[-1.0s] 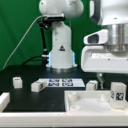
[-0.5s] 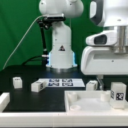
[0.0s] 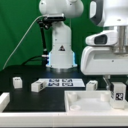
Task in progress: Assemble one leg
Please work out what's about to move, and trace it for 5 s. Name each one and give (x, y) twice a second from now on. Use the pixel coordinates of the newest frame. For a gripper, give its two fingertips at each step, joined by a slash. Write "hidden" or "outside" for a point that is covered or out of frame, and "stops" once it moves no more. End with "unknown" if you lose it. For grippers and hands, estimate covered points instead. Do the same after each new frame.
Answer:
white table leg with markers: (118, 96) (117, 96) (117, 96) (118, 97) (118, 97) (118, 97) (118, 97) (118, 97) (116, 96) (115, 96) (117, 97)
gripper: (111, 90)/(126, 90) (112, 90)/(123, 91) (112, 90)/(122, 92) (116, 89)/(120, 92) (115, 88)/(122, 93) (111, 87)/outside (108, 89)/outside (103, 90)/(127, 91) (109, 90)/(121, 91) (110, 91)/(121, 92) (112, 90)/(120, 93)

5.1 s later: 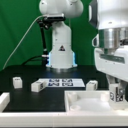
white table leg with markers: (117, 97) (116, 97) (116, 97) (116, 97) (116, 97) (116, 97) (113, 97) (112, 97) (113, 97) (112, 97) (110, 97)
white square tabletop: (96, 104) (96, 104) (95, 104) (95, 104) (95, 104) (95, 104) (93, 103) (93, 103) (93, 103) (93, 103) (92, 102)
gripper: (113, 91)/(120, 93) (115, 90)/(116, 93) (114, 89)/(117, 95) (110, 88)/(127, 93) (105, 90)/outside (100, 92)/(125, 92) (107, 92)/(118, 92) (107, 92)/(117, 93) (108, 91)/(114, 93) (112, 91)/(113, 94) (111, 91)/(109, 93)

